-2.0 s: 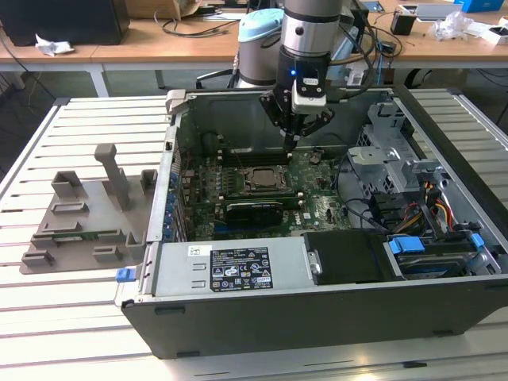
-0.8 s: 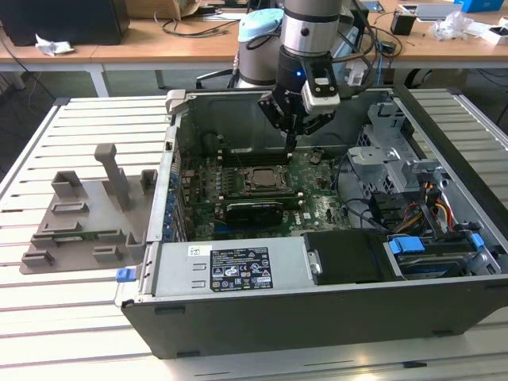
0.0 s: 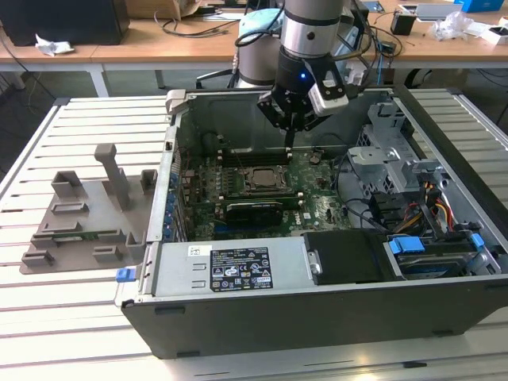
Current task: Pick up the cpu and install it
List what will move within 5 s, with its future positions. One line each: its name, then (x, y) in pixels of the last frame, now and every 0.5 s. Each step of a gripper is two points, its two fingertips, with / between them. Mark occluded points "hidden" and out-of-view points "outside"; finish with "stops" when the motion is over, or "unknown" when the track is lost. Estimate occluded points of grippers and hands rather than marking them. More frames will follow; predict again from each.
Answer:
thin metal CPU socket lever: (240, 160) (240, 160) (240, 160) (240, 160) (240, 160) (240, 160) (240, 160) (240, 160) (240, 160) (240, 160) (252, 160)
gripper: (292, 152)/(291, 152) (290, 149)/(290, 149) (290, 149)/(289, 149) (284, 149)/(284, 149) (269, 150)/(268, 150) (252, 152)/(252, 152) (232, 151)/(232, 151) (226, 149)/(226, 149) (229, 148)/(229, 148) (244, 148)/(244, 148) (256, 150)/(256, 150)

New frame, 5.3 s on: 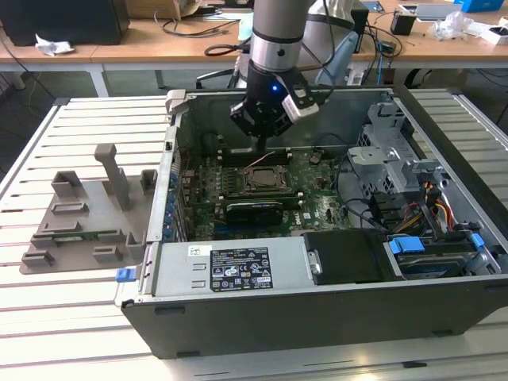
gripper: (262, 152)/(262, 152) (259, 156)/(259, 156) (259, 158)/(258, 158) (258, 159)/(258, 159) (263, 160)/(263, 160) (270, 163)/(269, 163) (270, 166)/(270, 166) (271, 168)/(271, 168) (272, 169)/(272, 169) (272, 168)/(272, 168) (273, 164)/(273, 164)

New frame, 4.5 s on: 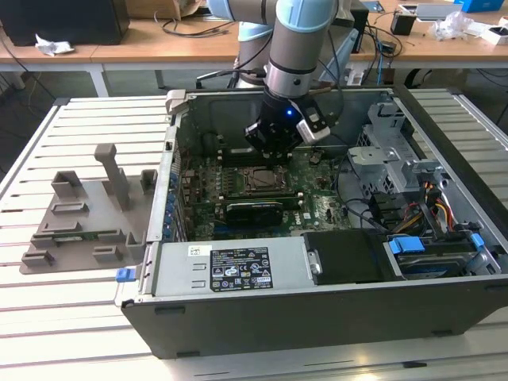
gripper: (272, 168)/(272, 168) (273, 164)/(273, 164) (274, 173)/(274, 173) (275, 167)/(274, 167) (275, 158)/(275, 158) (275, 156)/(275, 156) (276, 160)/(276, 160) (276, 160)/(276, 160) (276, 160)/(276, 160) (276, 164)/(276, 164) (276, 175)/(276, 175)

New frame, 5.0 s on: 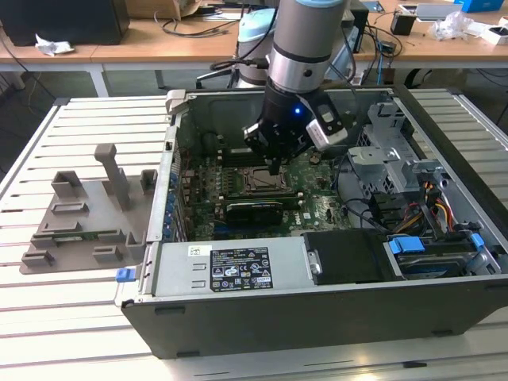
gripper: (276, 175)/(276, 175) (268, 181)/(268, 181) (261, 186)/(260, 186) (255, 193)/(255, 193) (248, 195)/(247, 195) (245, 197)/(245, 197) (245, 196)/(245, 196) (245, 195)/(244, 196) (245, 194)/(244, 194) (246, 189)/(245, 189) (258, 187)/(257, 187)

